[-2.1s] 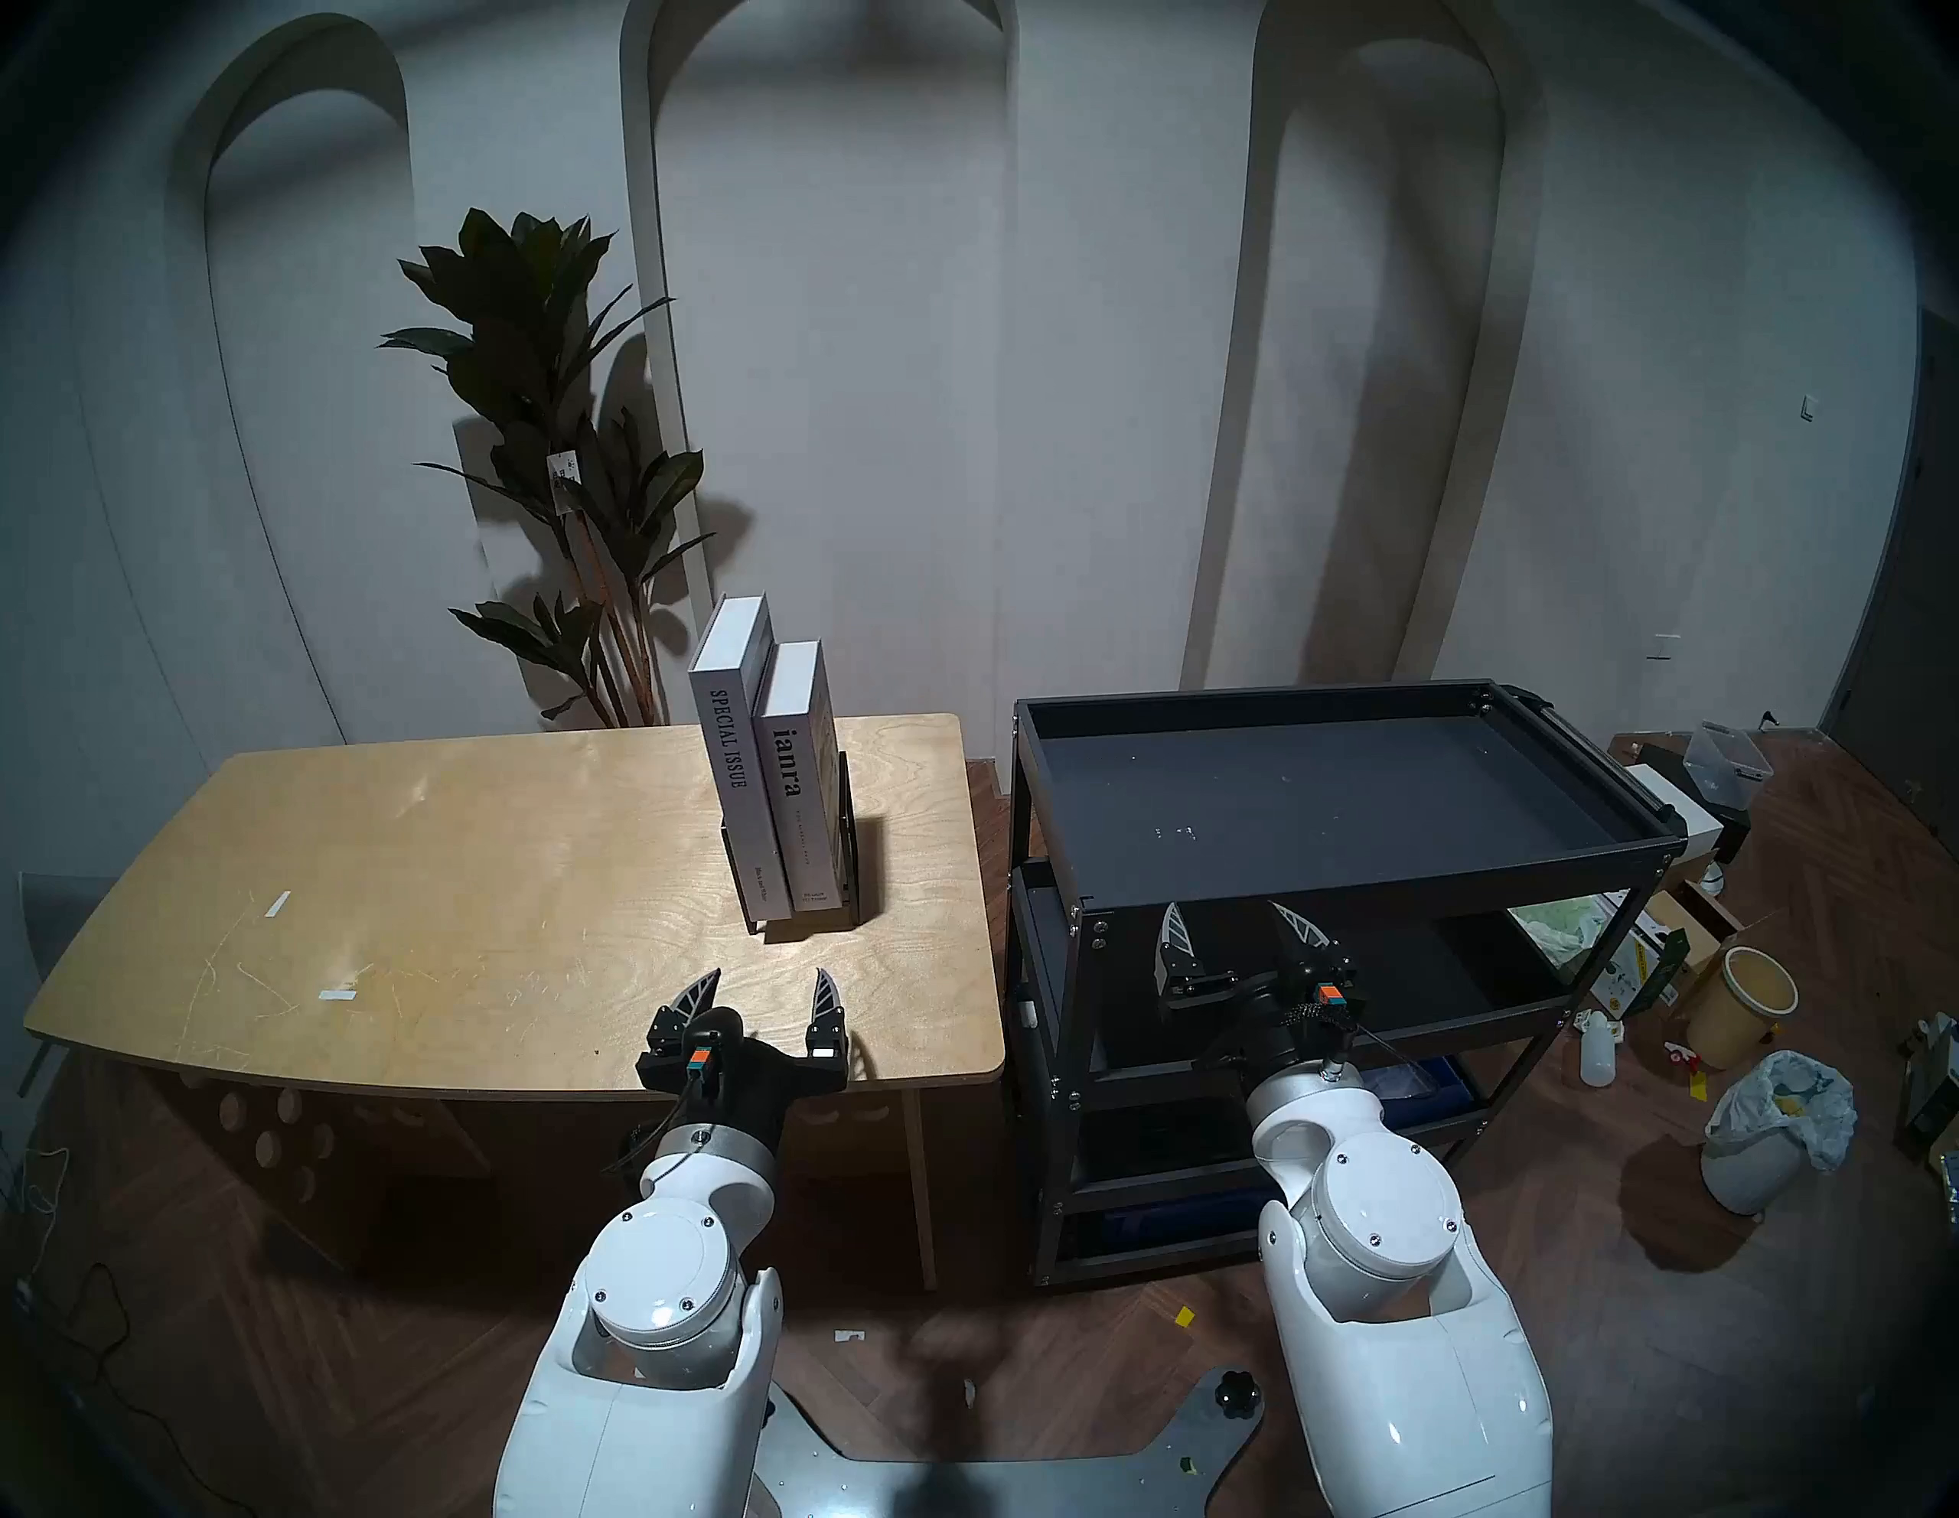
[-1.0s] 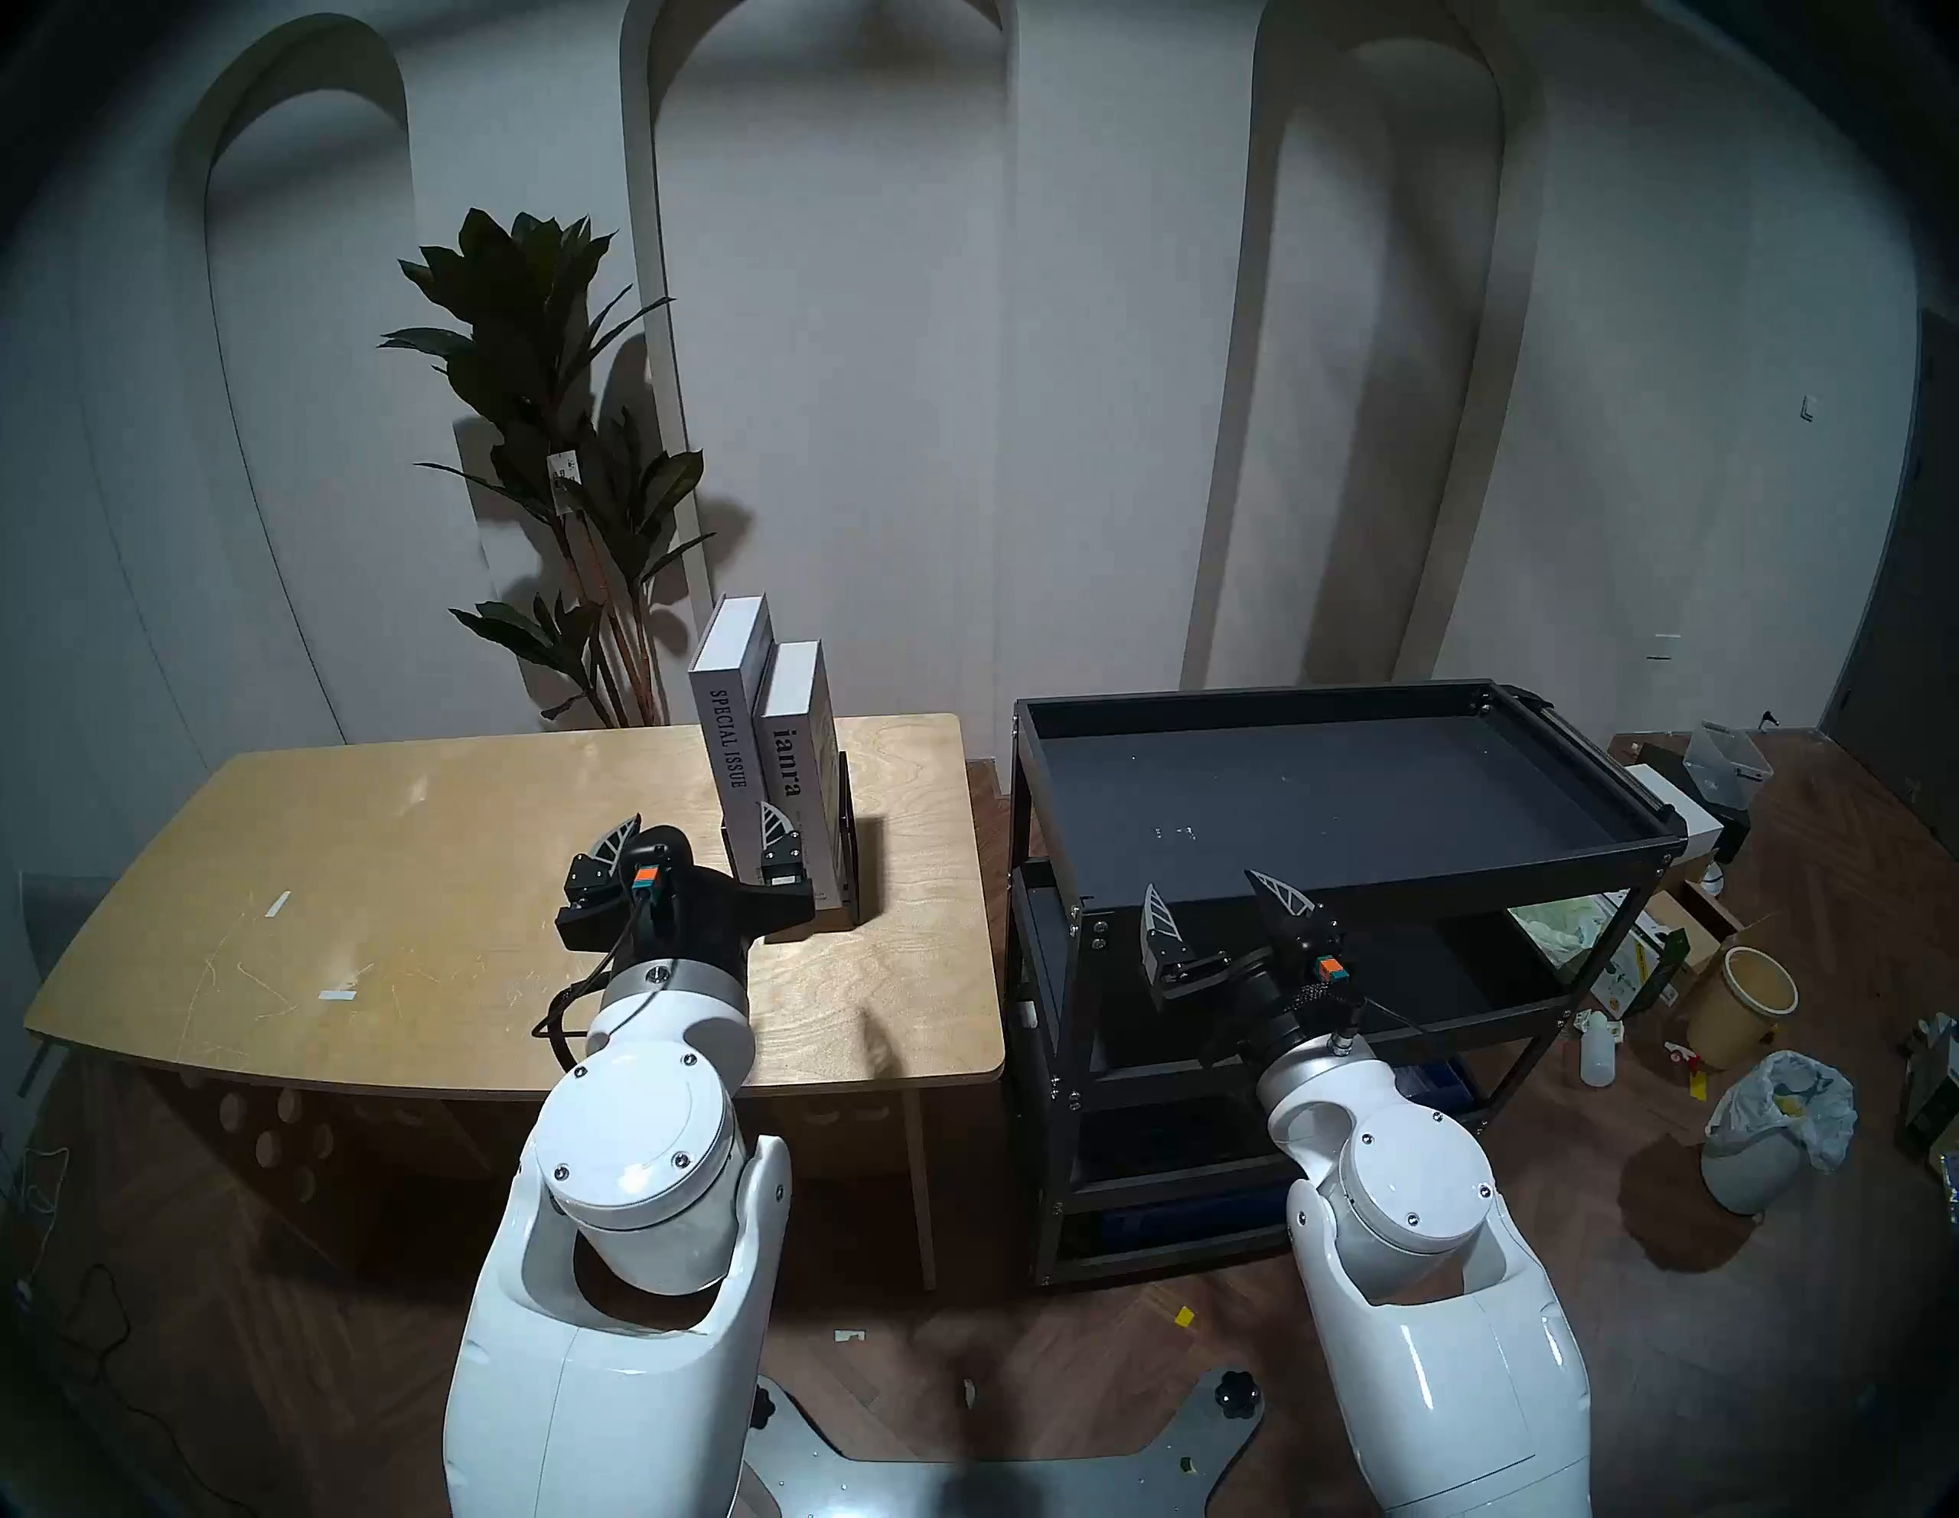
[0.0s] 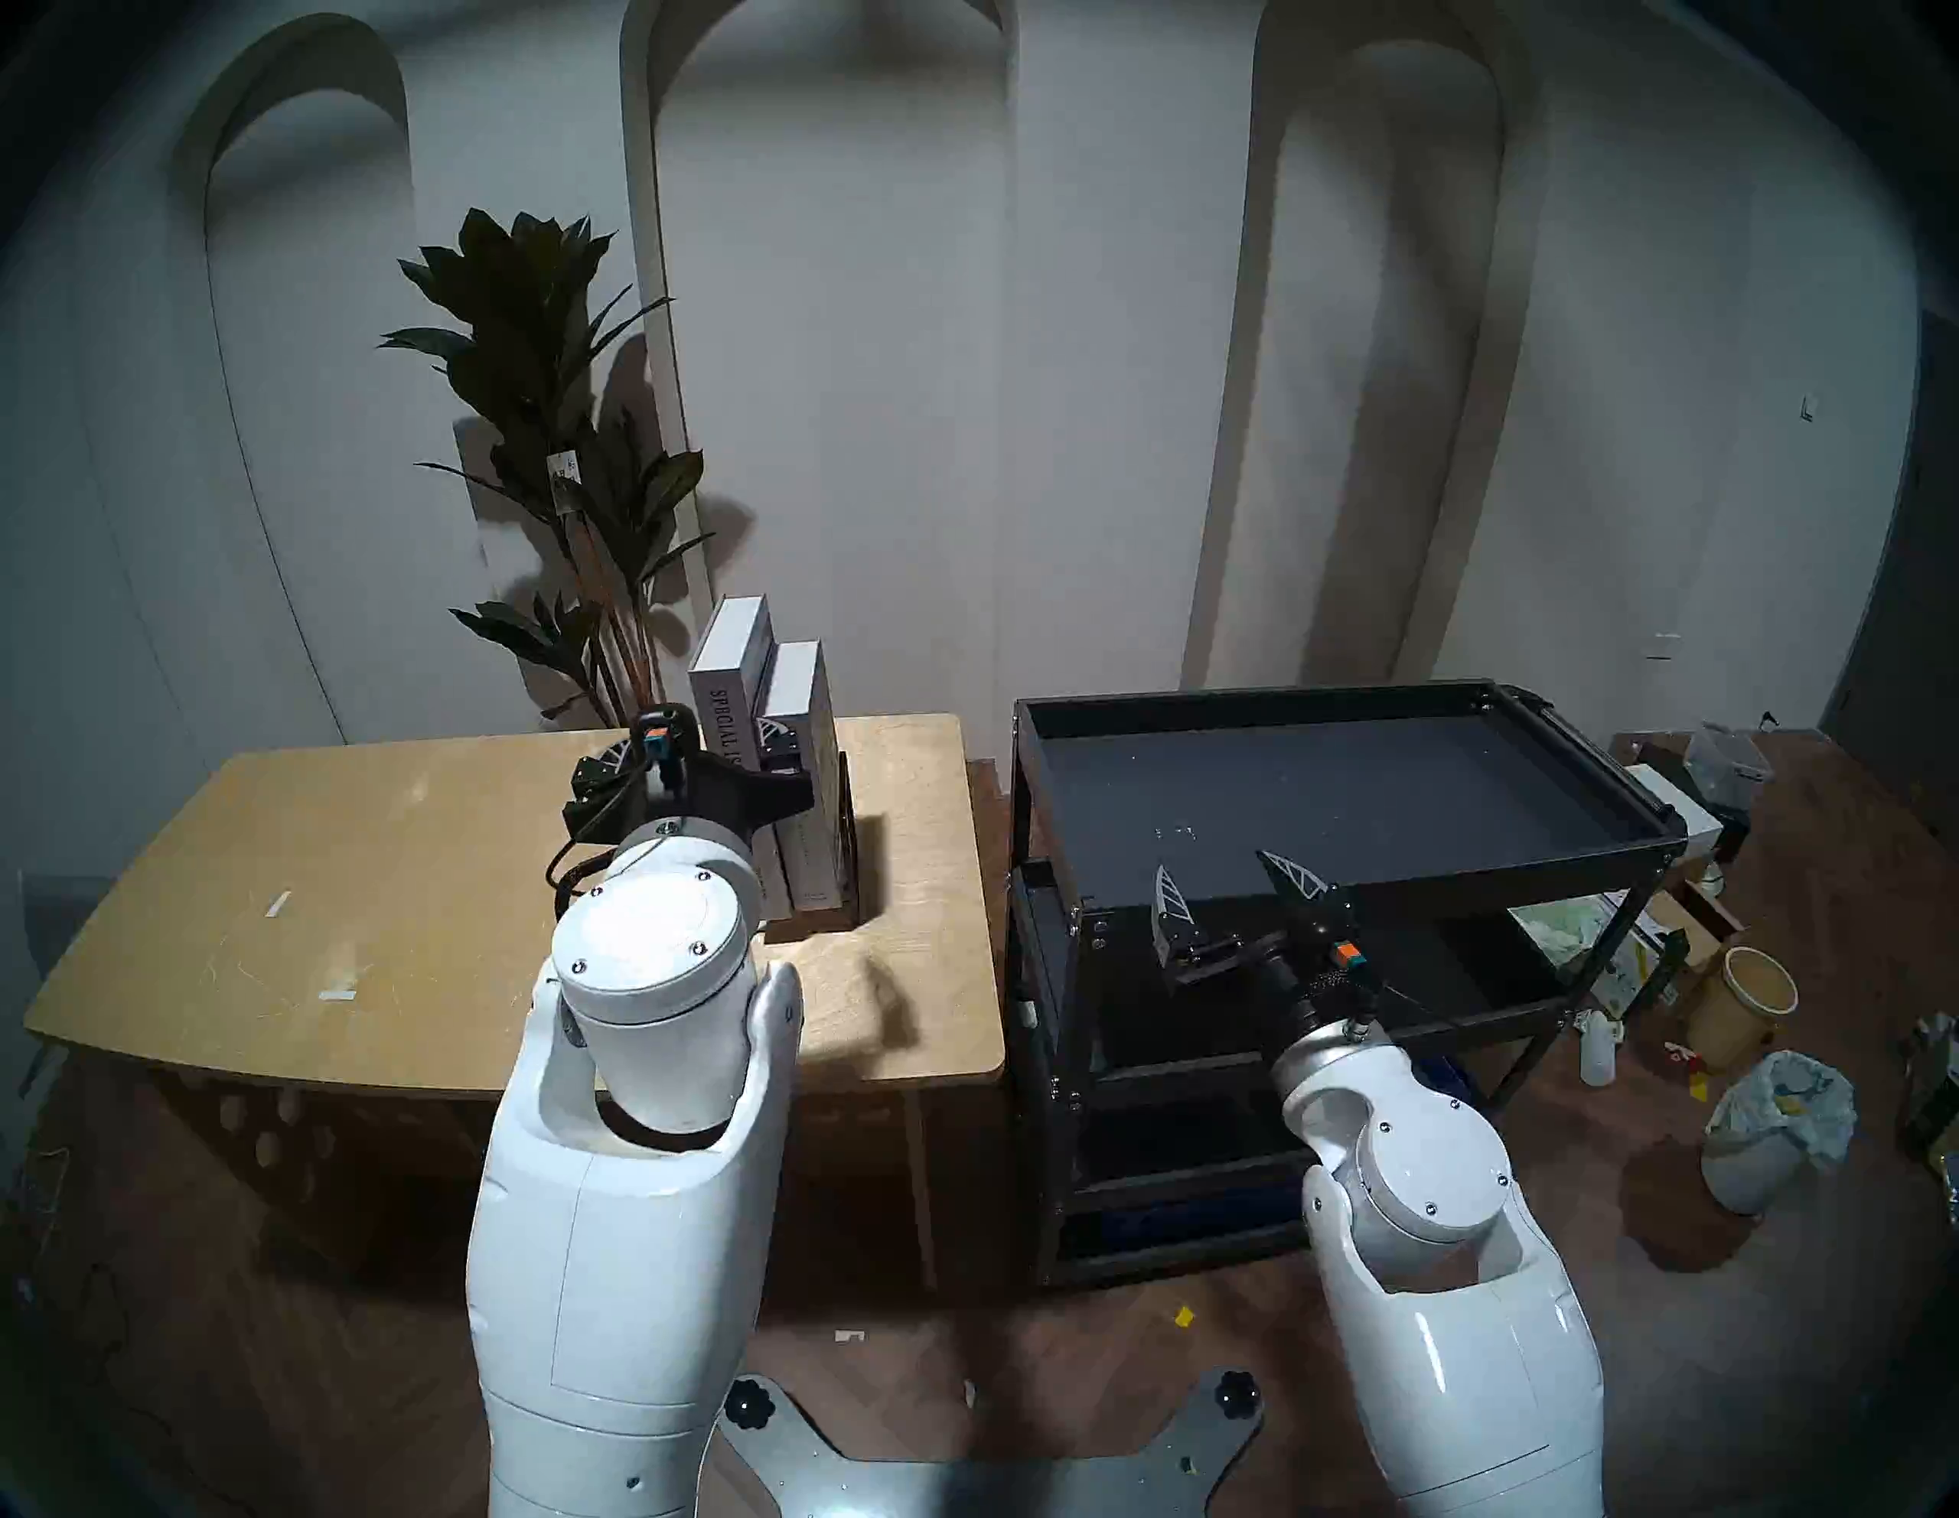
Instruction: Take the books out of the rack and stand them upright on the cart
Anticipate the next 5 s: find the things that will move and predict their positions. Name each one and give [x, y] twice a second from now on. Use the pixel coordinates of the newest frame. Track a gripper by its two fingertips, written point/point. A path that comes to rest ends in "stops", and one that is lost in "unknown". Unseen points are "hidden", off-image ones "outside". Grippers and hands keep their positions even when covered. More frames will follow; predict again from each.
white SPECIAL IDEAS book: [750, 759] [752, 759] [753, 759] [753, 759] [753, 759] [755, 759] [757, 759] [759, 759] [759, 746] [741, 698] [730, 608]
robot's left gripper: [634, 739]/[744, 725] [665, 708]/[771, 694] [651, 698]/[753, 687] [669, 682]/[765, 667] [683, 670]/[775, 658] [679, 672]/[770, 661] [665, 668]/[756, 655] [693, 673]/[763, 662] [708, 664]/[750, 657] [685, 613]/[730, 607] [648, 523]/[699, 517]

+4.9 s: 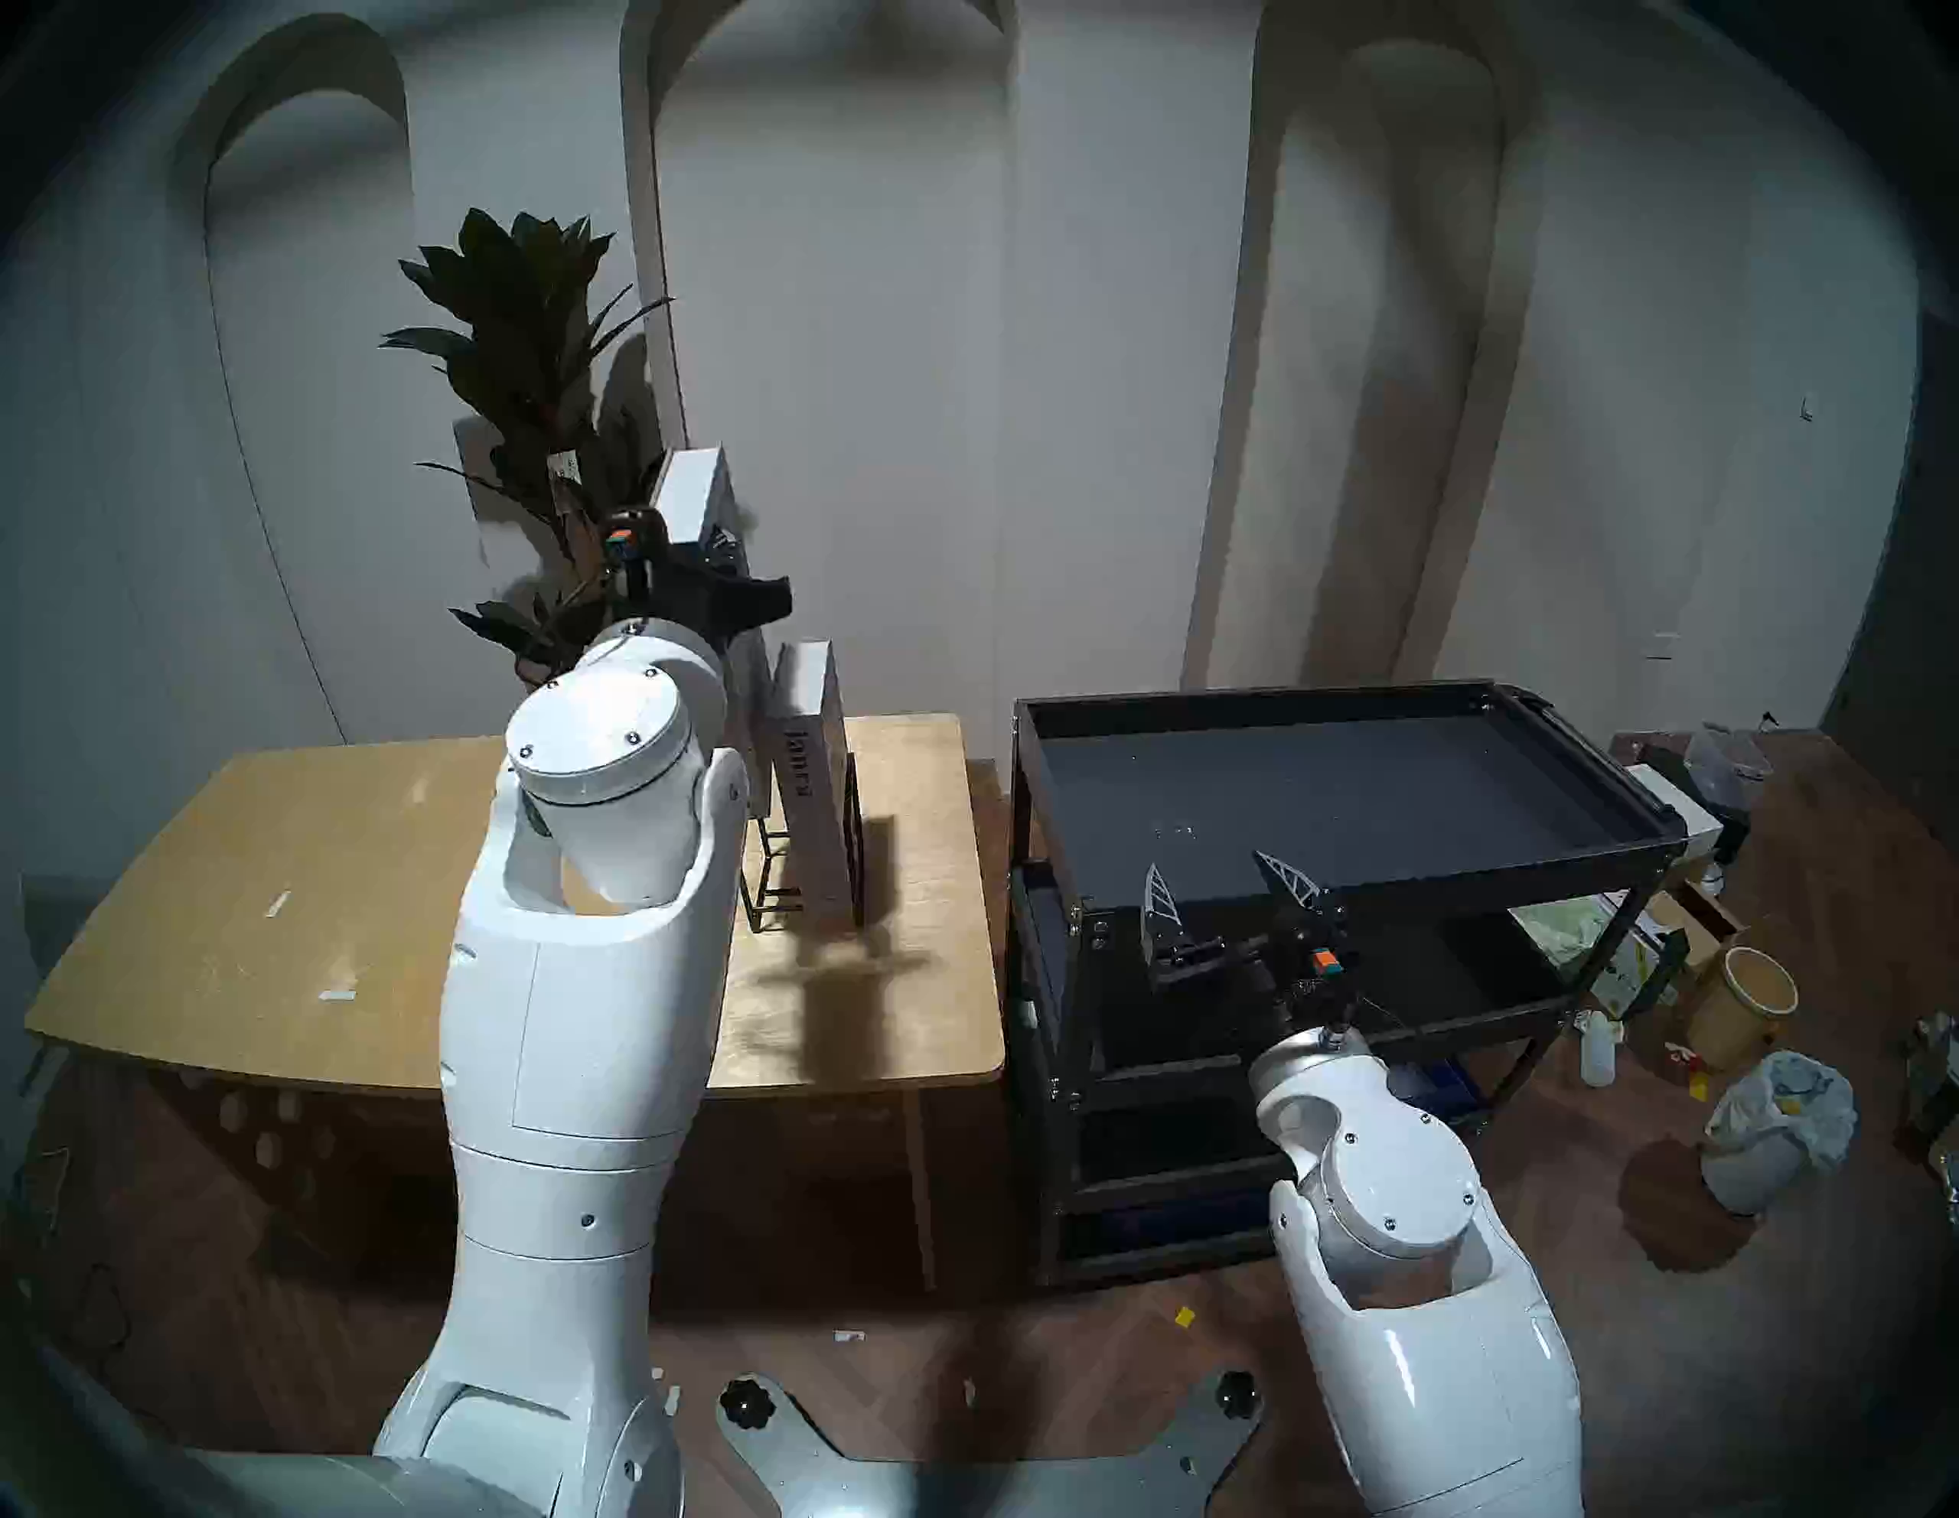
white SPECIAL IDEAS book: [719, 627] [771, 528] [879, 464] [979, 477] hidden hidden hidden hidden hidden hidden [1105, 575]
robot's left gripper: [656, 543]/[706, 537] [639, 431]/[697, 428] [837, 352]/[898, 357] [998, 384]/[1052, 392] [1066, 432]/[1115, 439] [1023, 443]/[1069, 445] [1011, 449]/[1055, 452] [1032, 421]/[1076, 424] [1052, 451]/[1096, 455] [1084, 454]/[1128, 463] [1085, 447]/[1128, 459]
robot's right gripper: [1239, 853]/[1145, 867] [1222, 850]/[1129, 869] [1181, 802]/[1084, 839] [1172, 767]/[1070, 808] [1167, 719]/[1060, 753] [1183, 698]/[1076, 715] [1154, 680]/[1053, 678] [1107, 664]/[1011, 652] [1095, 627]/[1002, 609] [1110, 603]/[1022, 579] [1125, 592]/[1045, 558]

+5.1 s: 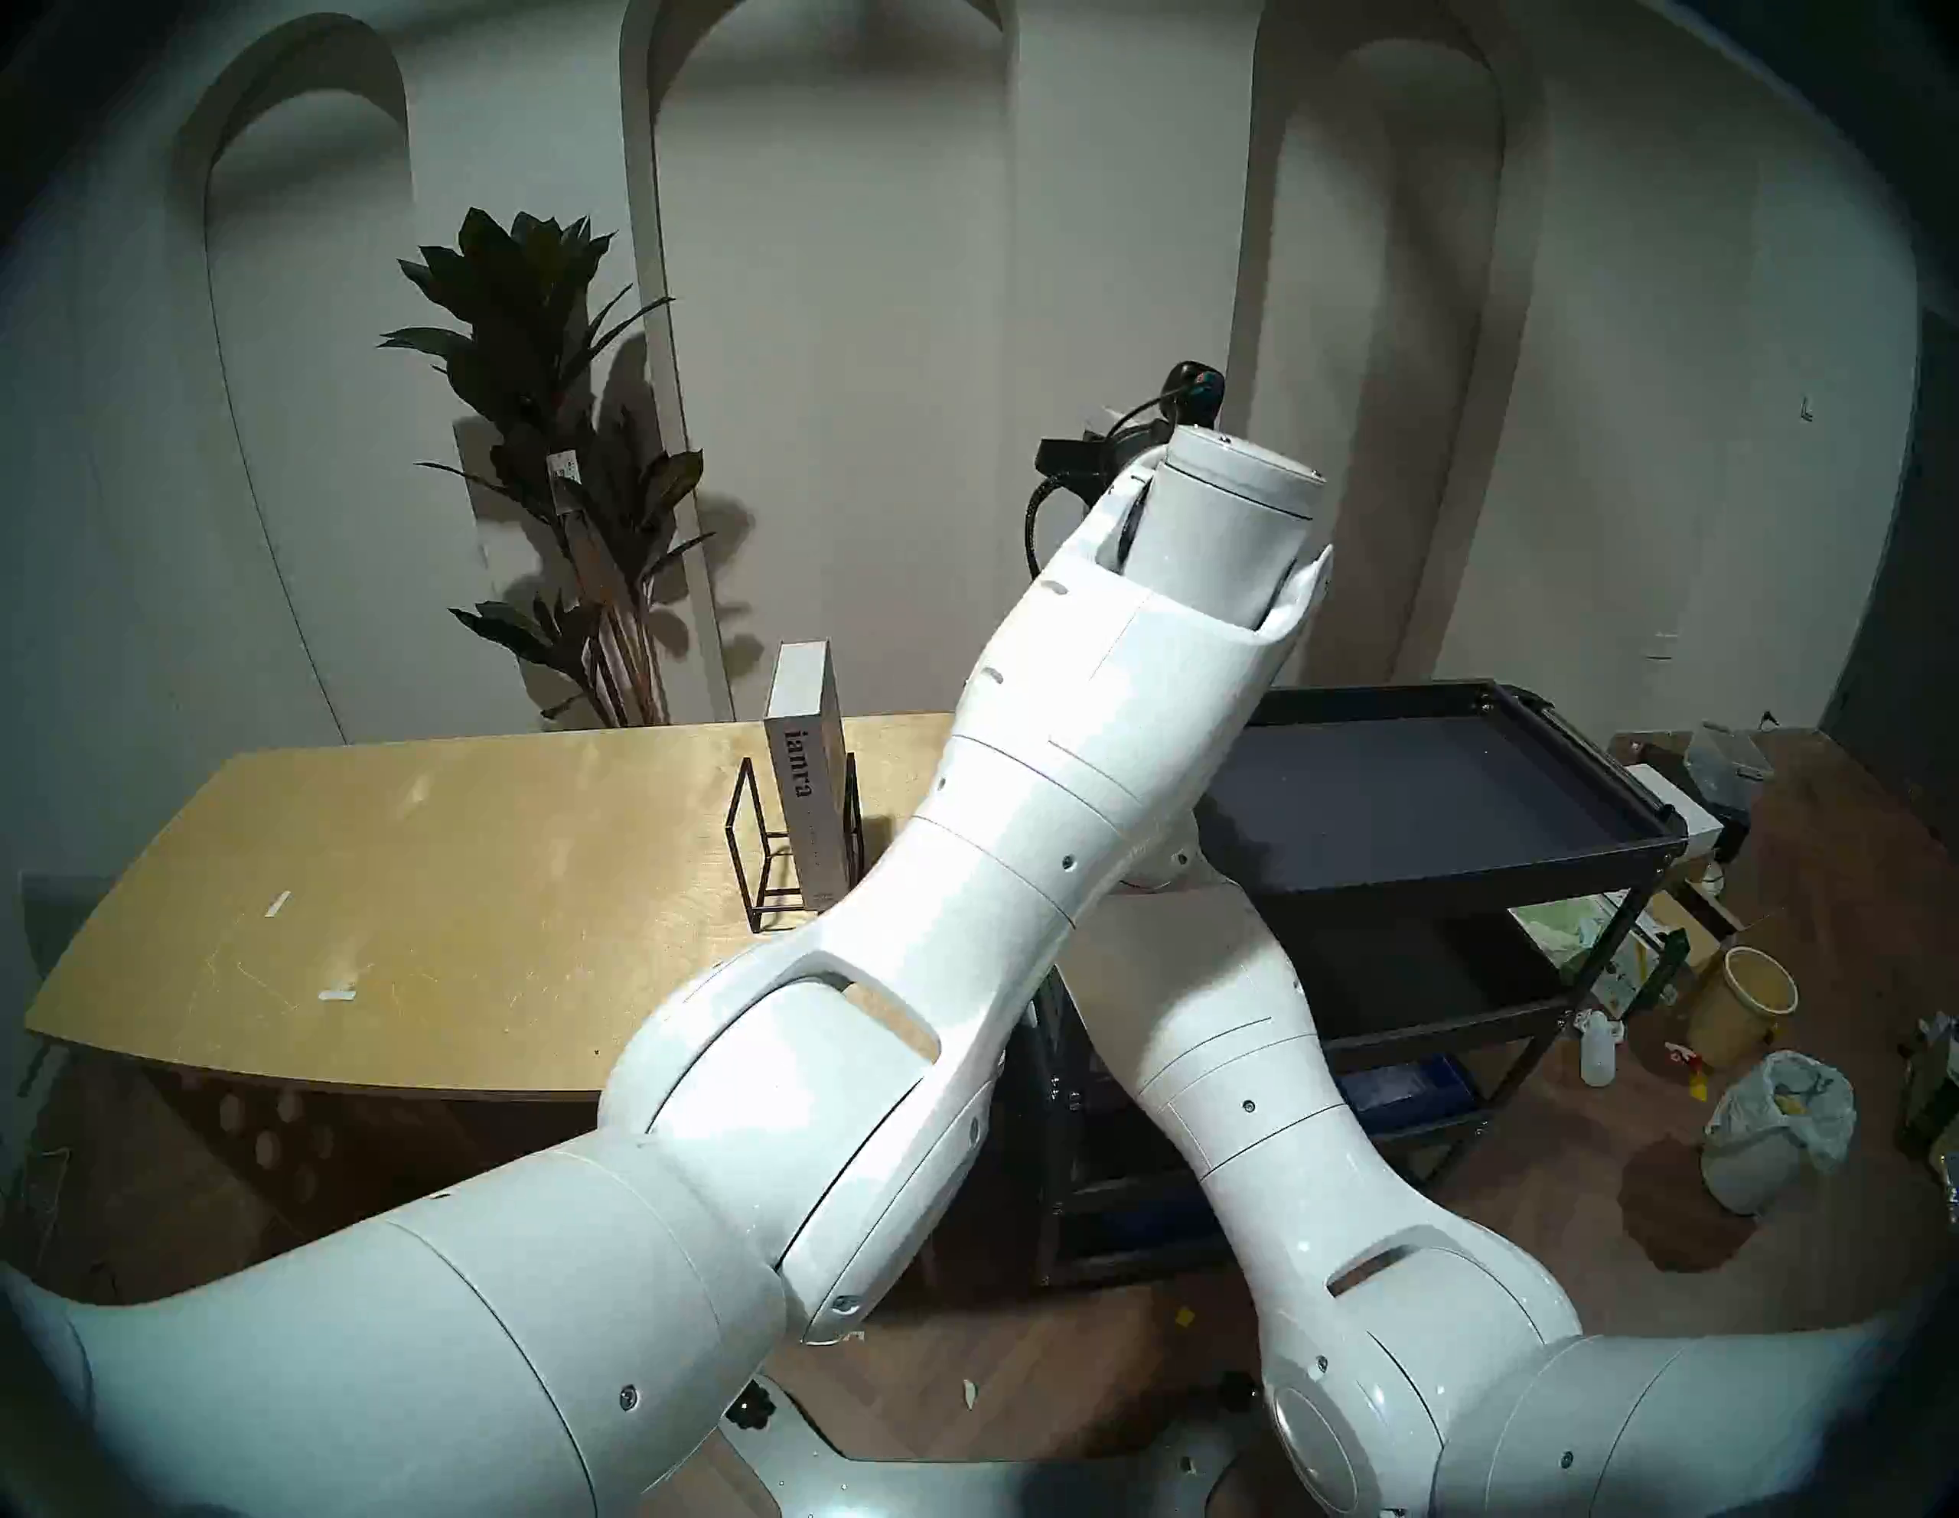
white SPECIAL IDEAS book: [1105, 575] [1116, 578] [1127, 581] [1150, 574] [1176, 565] [1264, 542] [1310, 562] [1285, 618] [1286, 657] stops
robot's left gripper: [1090, 448]/[1132, 462] [1118, 461]/[1159, 480] [1117, 468]/[1196, 509] [1152, 374]/[1252, 416] [1121, 112]/[1256, 128] [920, 208]/[1044, 197] [888, 402]/[995, 391] [889, 487]/[989, 477] [895, 529]/[992, 523] [912, 543]/[1010, 540] [907, 548]/[1003, 544]
robot's right gripper: [1125, 592]/[1045, 557] [1119, 599]/[1044, 562] [1096, 593]/[1052, 571] [1113, 583]/[1078, 563] [1139, 566]/[1103, 550] [1256, 536]/[1218, 524] [1302, 554]/[1266, 548] [1276, 618]/[1244, 615] [1282, 656]/[1254, 658] [1296, 675]/[1270, 676] [1278, 667]/[1252, 667]

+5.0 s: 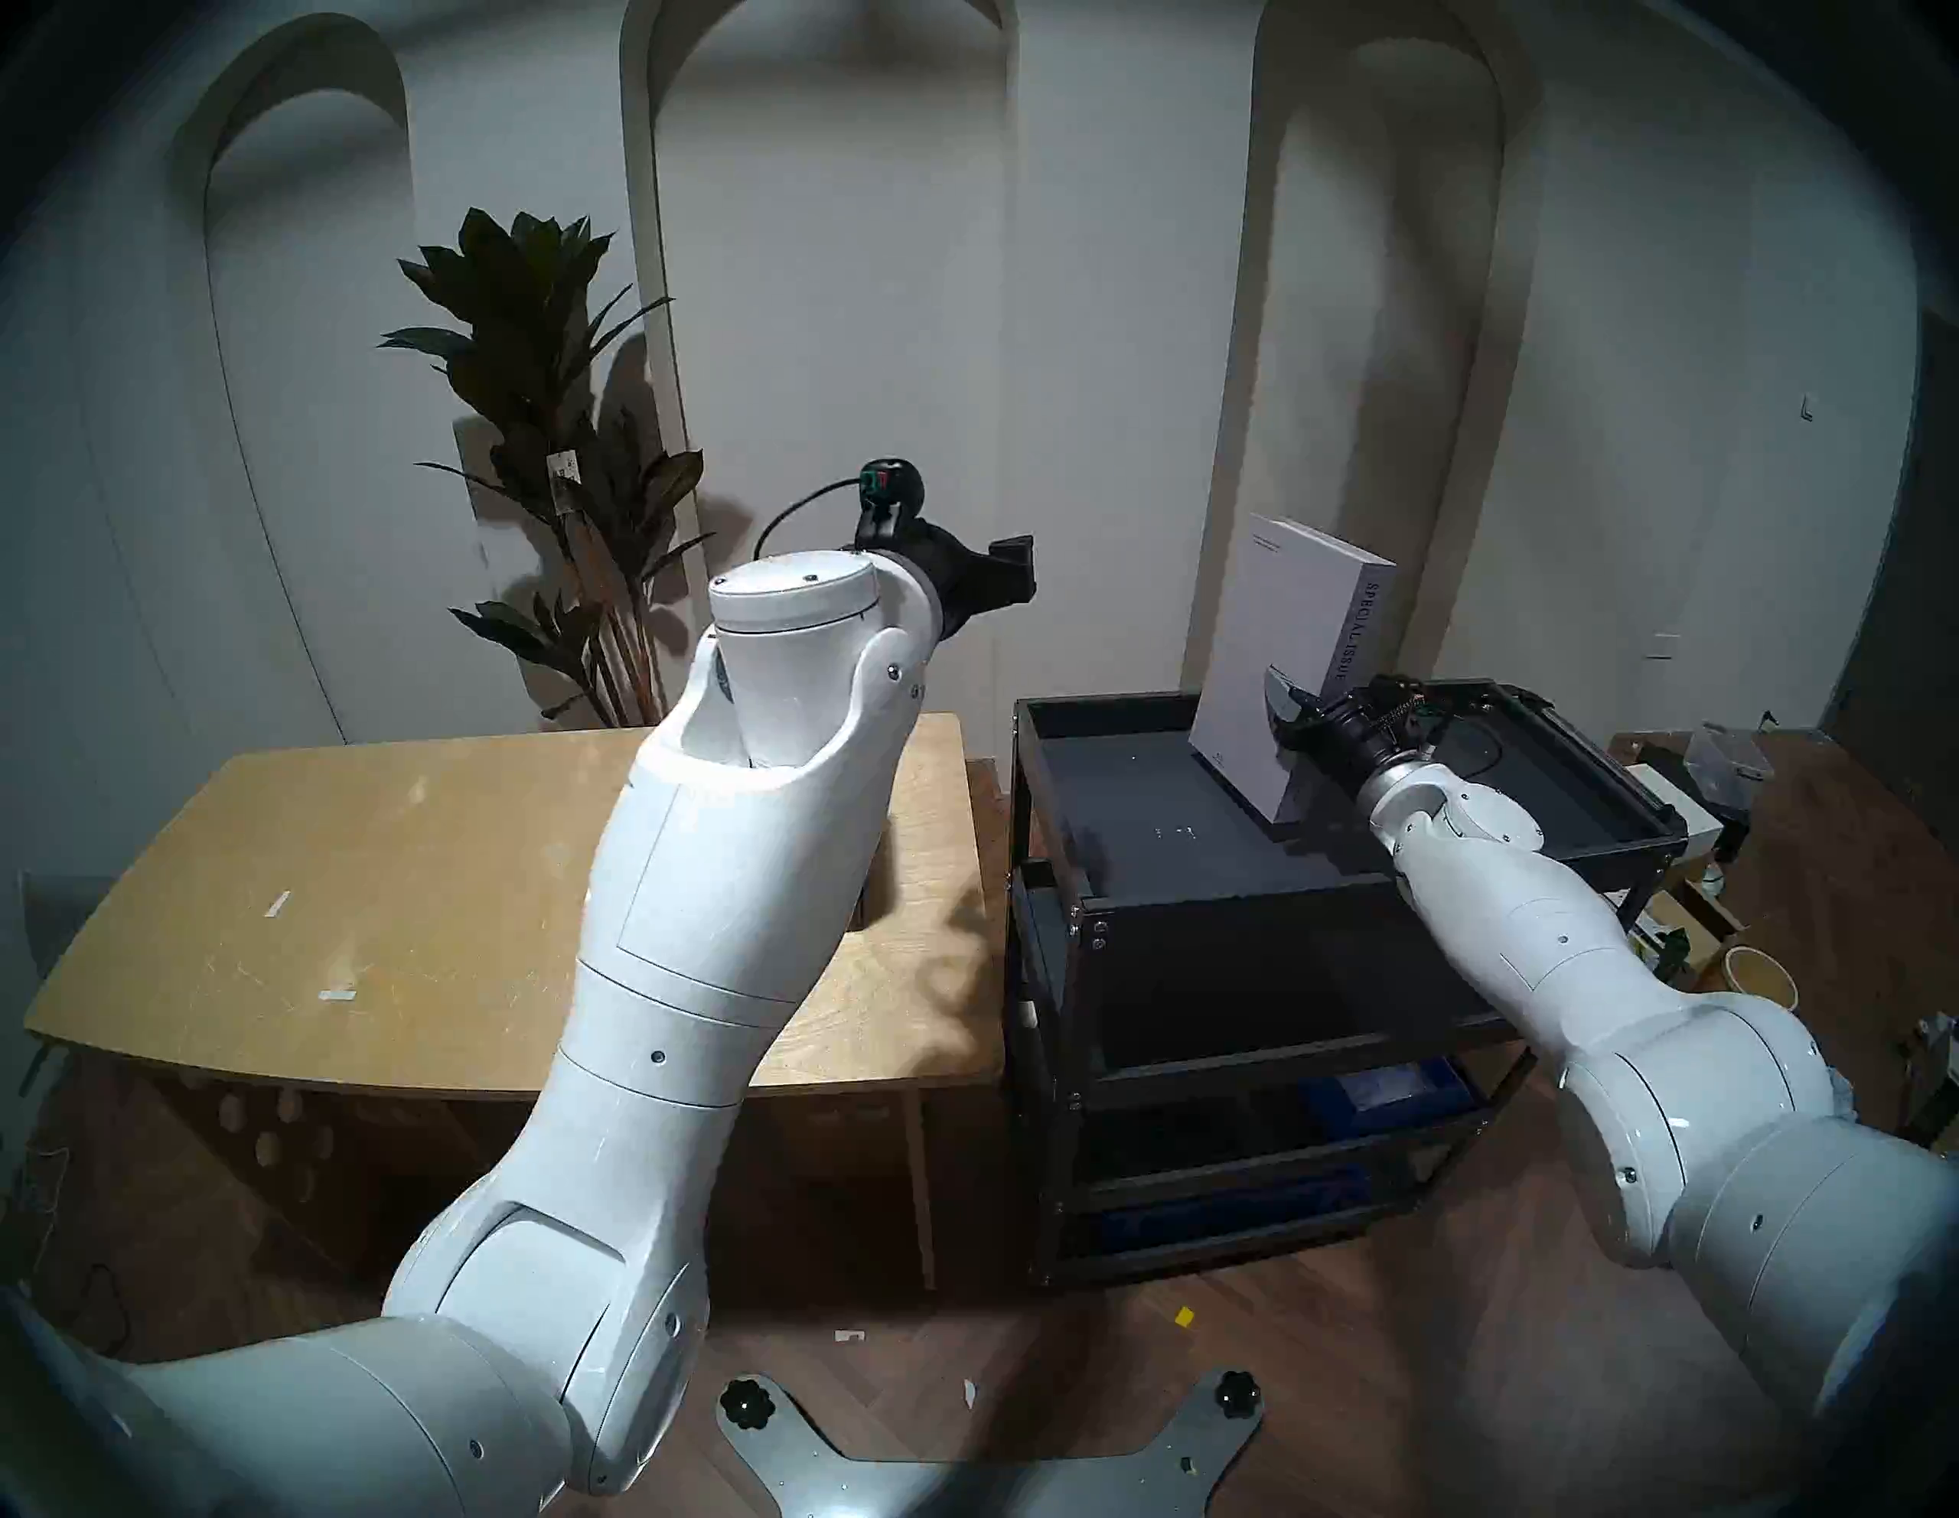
robot's left gripper: [907, 548]/[1003, 544] [907, 551]/[1003, 544] [913, 557]/[1008, 550] [912, 564]/[1007, 558] [910, 569]/[1005, 562] [908, 573]/[1003, 566] [907, 575]/[1002, 568] [907, 576]/[1001, 569] [908, 580]/[1002, 572] [875, 564]/[973, 556] [800, 590]/[903, 582]
robot's right gripper: [1278, 667]/[1252, 667] [1276, 666]/[1248, 667] [1278, 678]/[1250, 678] [1271, 681]/[1242, 682] [1277, 694]/[1248, 696] [1283, 717]/[1246, 720] [1297, 706]/[1236, 709] [1309, 698]/[1247, 701] [1327, 691]/[1264, 693] [1340, 691]/[1275, 693] [1350, 703]/[1281, 706]

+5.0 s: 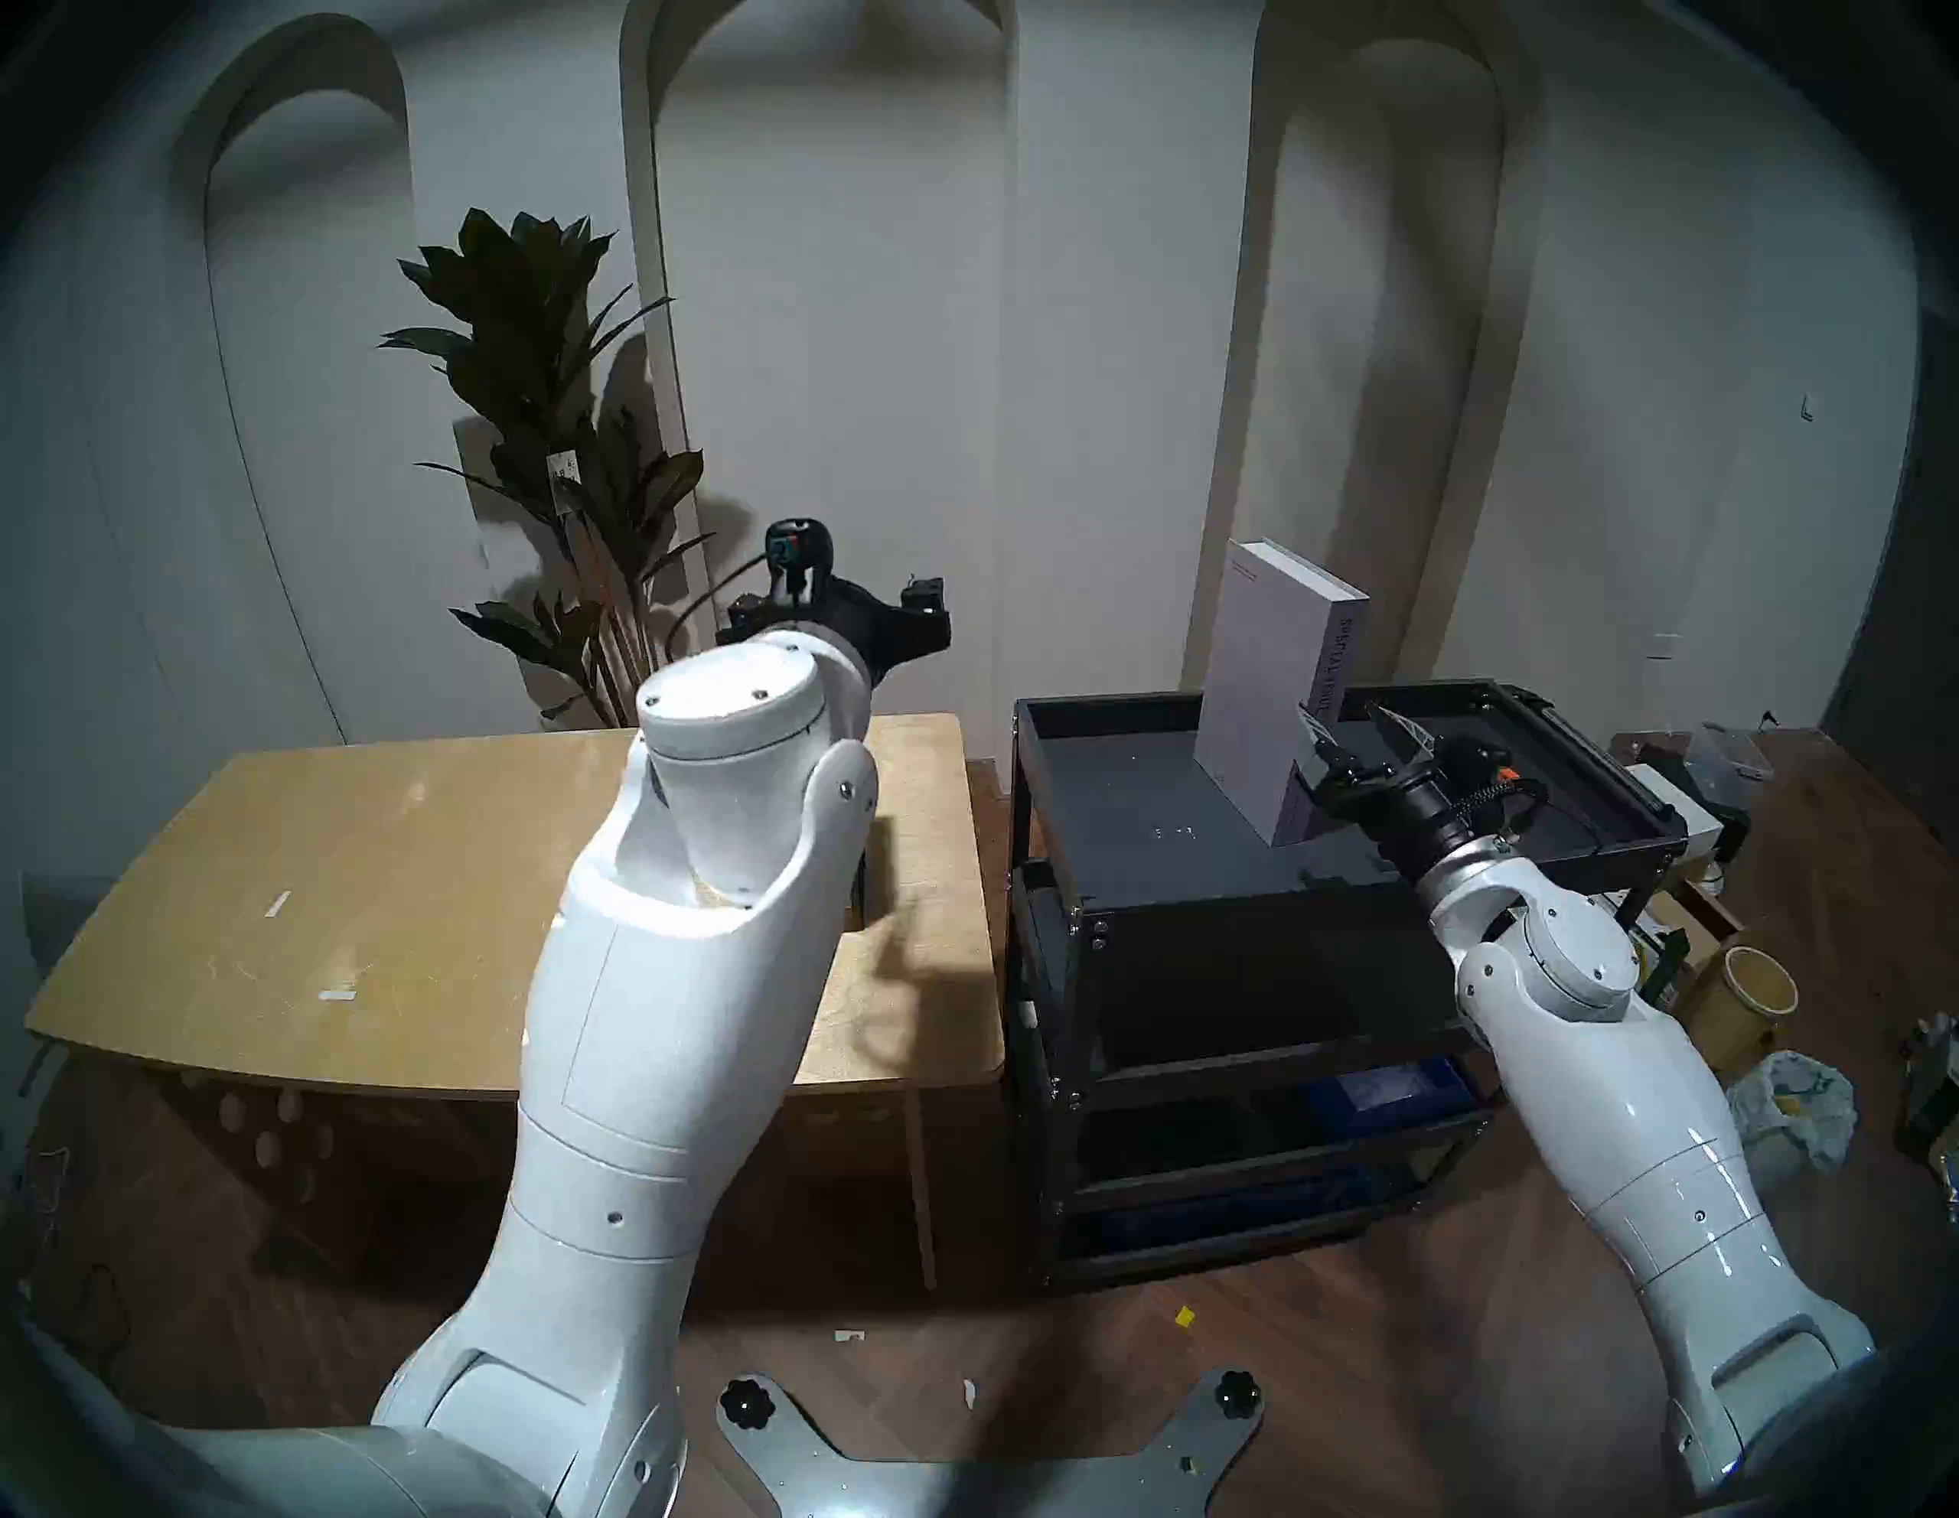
white lanra book: hidden hidden [811, 774] [811, 774] [811, 774] [811, 774] [811, 774] [810, 769] [805, 744] [800, 718] [827, 665]
robot's left gripper: [800, 590]/[903, 582] [725, 667]/[830, 662] [680, 693]/[783, 677] [709, 705]/[811, 702] [729, 707]/[827, 712] [739, 710]/[831, 715] [748, 711]/[837, 716] [746, 693]/[833, 695] [768, 690]/[816, 688] [751, 641]/[801, 637] [775, 564]/[828, 562]
robot's right gripper: [1350, 703]/[1281, 706] [1315, 717]/[1244, 715] [1330, 756]/[1249, 744] [1306, 773]/[1214, 762] [1304, 768]/[1210, 756] [1304, 758]/[1209, 747] [1297, 755]/[1201, 745] [1305, 753]/[1209, 742] [1309, 753]/[1213, 742] [1263, 754]/[1165, 753] [1152, 744]/[1055, 762]

